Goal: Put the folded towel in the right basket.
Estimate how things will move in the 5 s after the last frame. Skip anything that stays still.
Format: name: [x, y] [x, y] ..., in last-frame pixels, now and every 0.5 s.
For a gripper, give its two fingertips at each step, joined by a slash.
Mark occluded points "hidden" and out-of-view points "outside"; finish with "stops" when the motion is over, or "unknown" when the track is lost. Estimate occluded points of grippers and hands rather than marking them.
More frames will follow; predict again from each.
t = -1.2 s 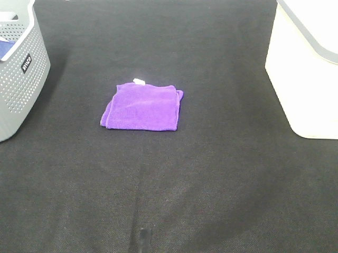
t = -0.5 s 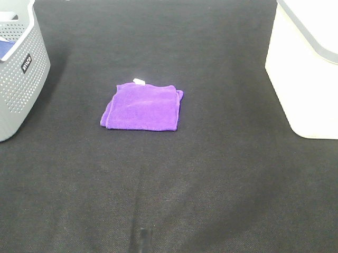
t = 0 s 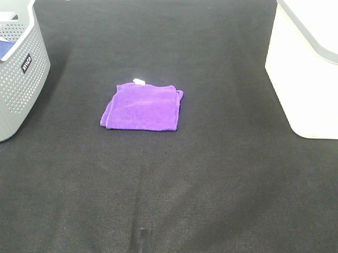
black robot gripper: outside outside outside outside outside outside outside [180, 89]/[224, 112] [151, 86]/[189, 102] [156, 96]/[191, 109] [157, 96]/[189, 111]

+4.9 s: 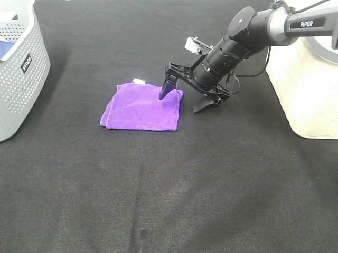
folded purple towel: [143, 108] [141, 108] [146, 94] [160, 72] hidden [331, 20] hidden hidden hidden hidden hidden
black robot gripper: [161, 99]/[194, 112] [148, 98]/[171, 109] [151, 88]/[158, 87] [161, 53]/[168, 53] outside outside outside outside outside outside outside

